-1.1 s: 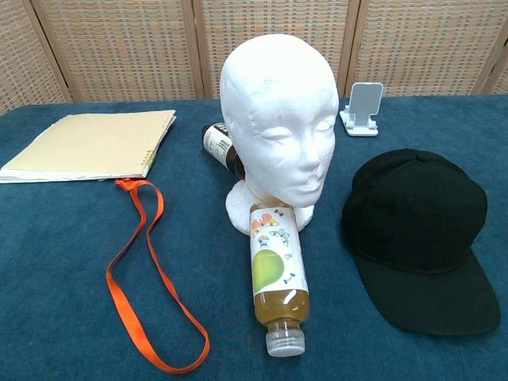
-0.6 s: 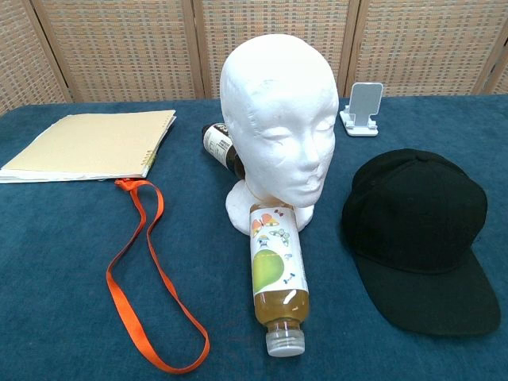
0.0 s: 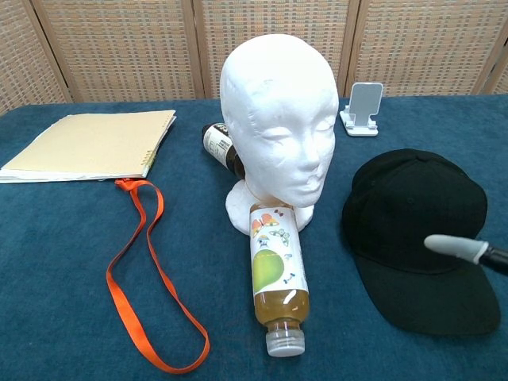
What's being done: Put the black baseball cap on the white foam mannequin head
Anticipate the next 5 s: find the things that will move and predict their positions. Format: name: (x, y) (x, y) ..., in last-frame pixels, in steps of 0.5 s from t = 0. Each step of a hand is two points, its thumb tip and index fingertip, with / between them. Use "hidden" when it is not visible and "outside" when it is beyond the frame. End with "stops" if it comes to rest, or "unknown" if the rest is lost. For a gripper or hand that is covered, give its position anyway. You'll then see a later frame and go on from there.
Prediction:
black baseball cap: (419, 238) (419, 238) (417, 237) (409, 229) (403, 213) (398, 168) (391, 151) (394, 127) (392, 65) (348, 3) (287, 1)
five-fingered robot hand: (506, 337)/(425, 241) (479, 367)/(372, 277) (453, 347)/(360, 267) (437, 328)/(368, 261) (427, 302)/(380, 253) (413, 235)/(384, 205) (401, 206)/(385, 188) (421, 133)/(422, 120) (442, 69)/(450, 56) outside outside

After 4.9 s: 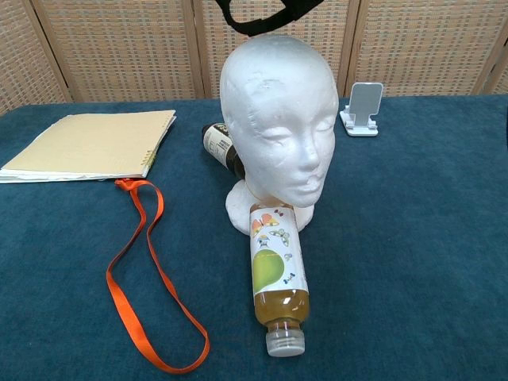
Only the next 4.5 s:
black baseball cap: (290, 0) (274, 6) (284, 48) (284, 56) (286, 58) (292, 63) (302, 70) stops
five-fingered robot hand: outside outside (364, 28)/(377, 11) (365, 54)/(380, 39) (367, 58)/(381, 42) (368, 77)/(394, 56) (376, 94)/(407, 59) (383, 92)/(394, 51) outside outside

